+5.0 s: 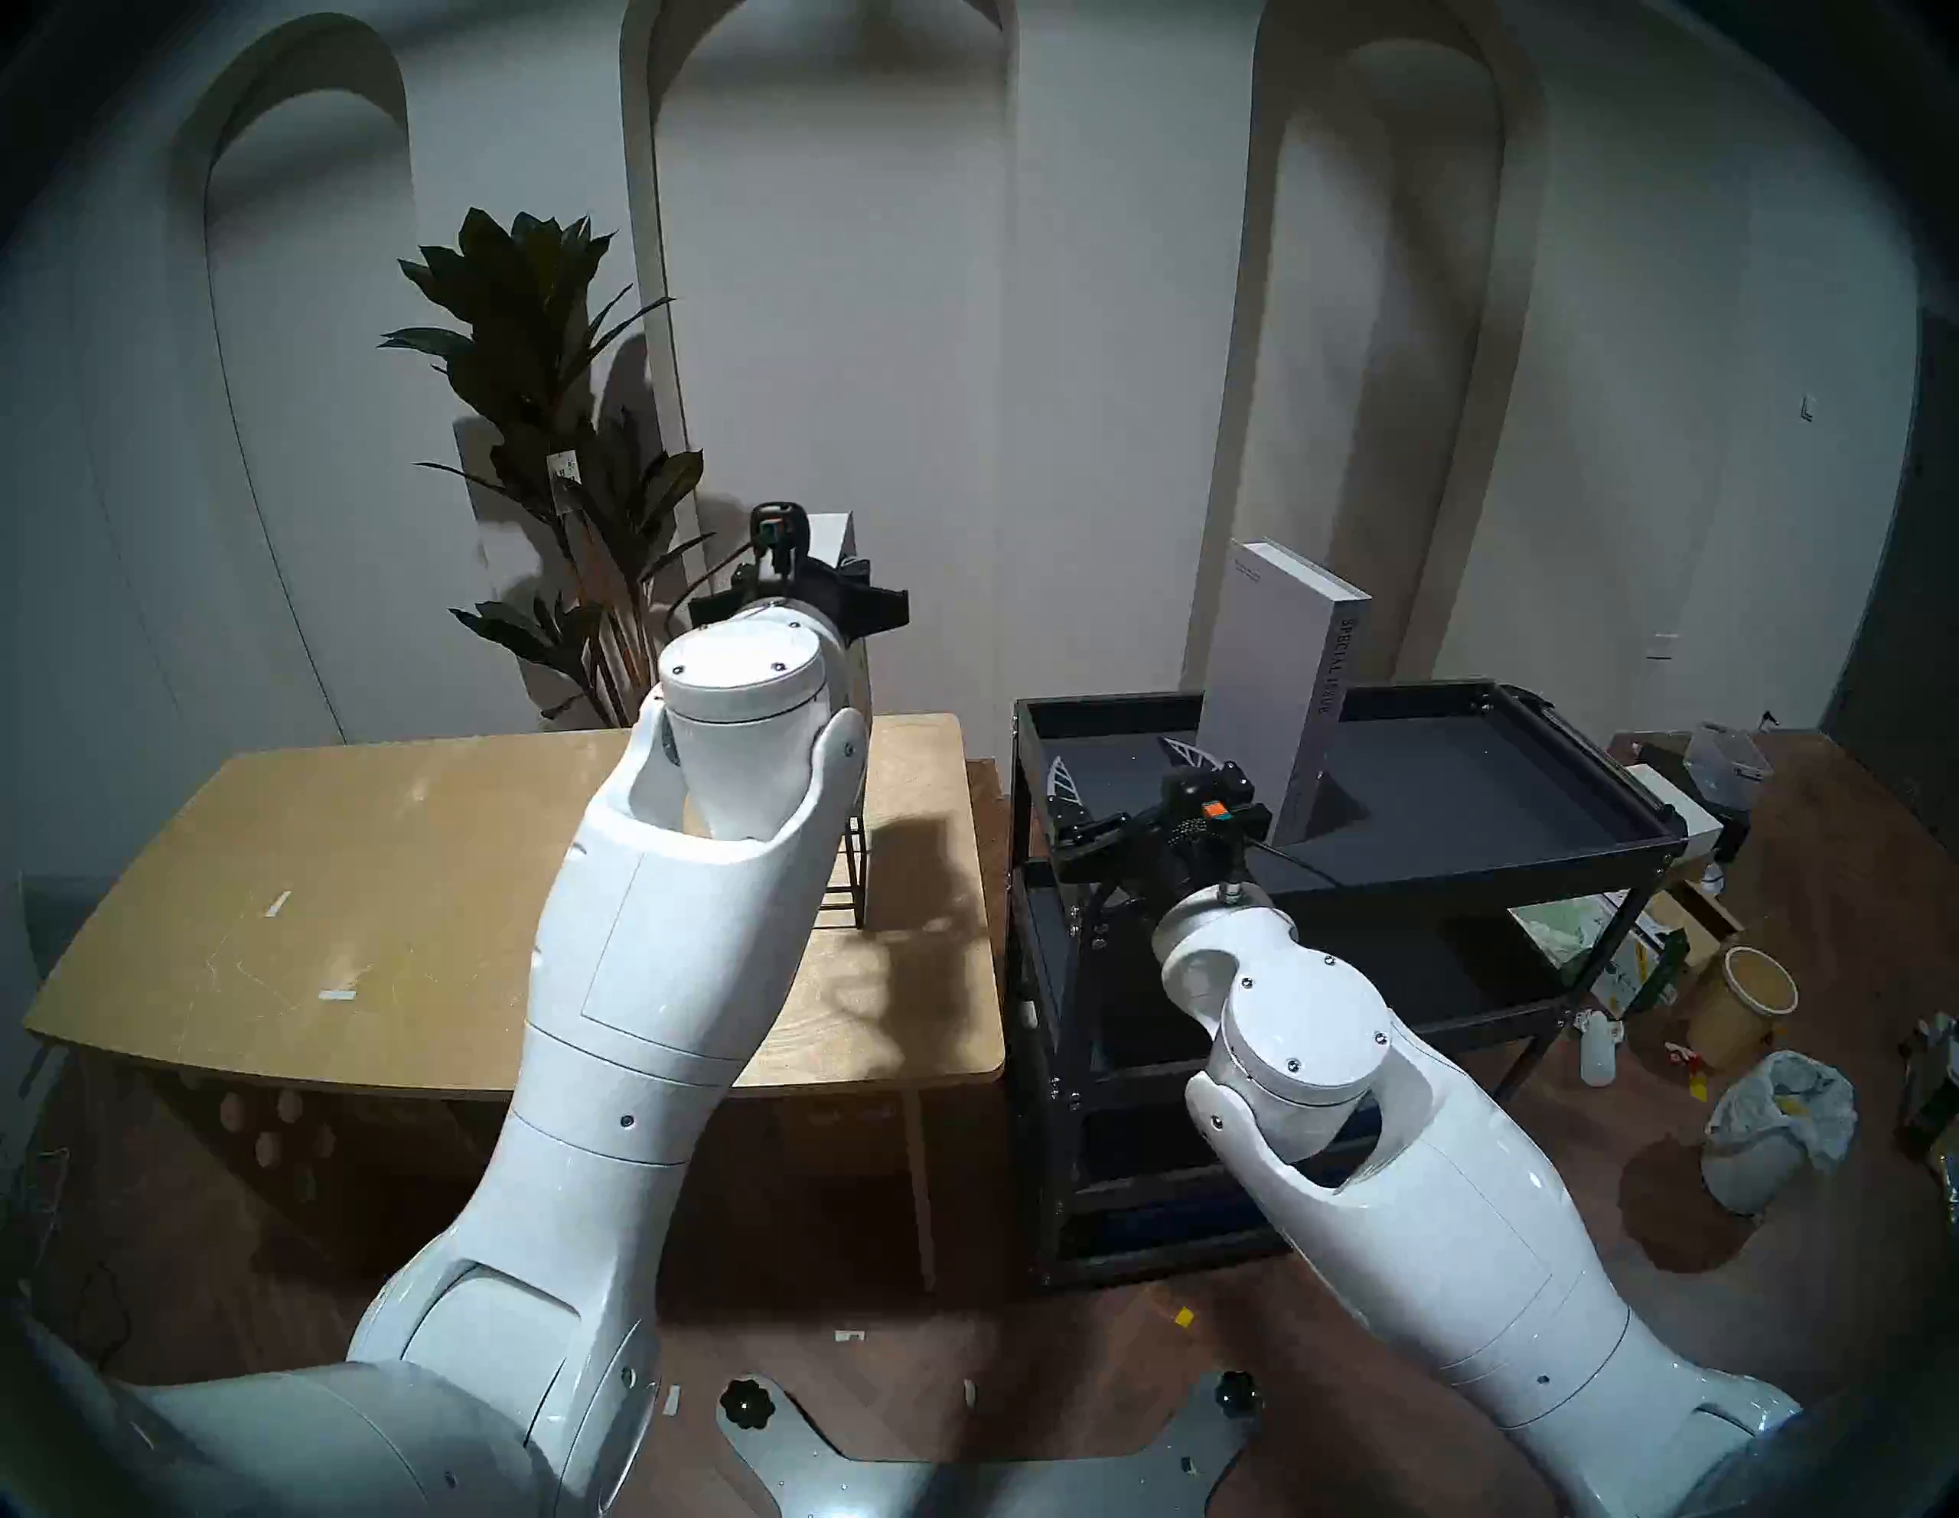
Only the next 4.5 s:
white lanra book: [829, 661] [888, 618] hidden hidden hidden [981, 602] [987, 602] [994, 609] [1003, 619] [1021, 621]
robot's left gripper: [781, 559]/[835, 557] [850, 505]/[905, 507] [899, 499]/[952, 503] [923, 466]/[978, 468] [945, 489]/[999, 489] [952, 476]/[1008, 479] [956, 481]/[1012, 486] [967, 497]/[1021, 505] [983, 516]/[1035, 524] [1024, 431]/[1133, 446]
robot's right gripper: [1145, 742]/[1048, 761] [1079, 712]/[981, 736] [1040, 687]/[944, 710] [1023, 682]/[931, 701] [1008, 656]/[916, 672] [1018, 626]/[925, 633] [1022, 630]/[931, 631] [1024, 626]/[933, 625] [1002, 636]/[948, 634] [1012, 620]/[965, 617]

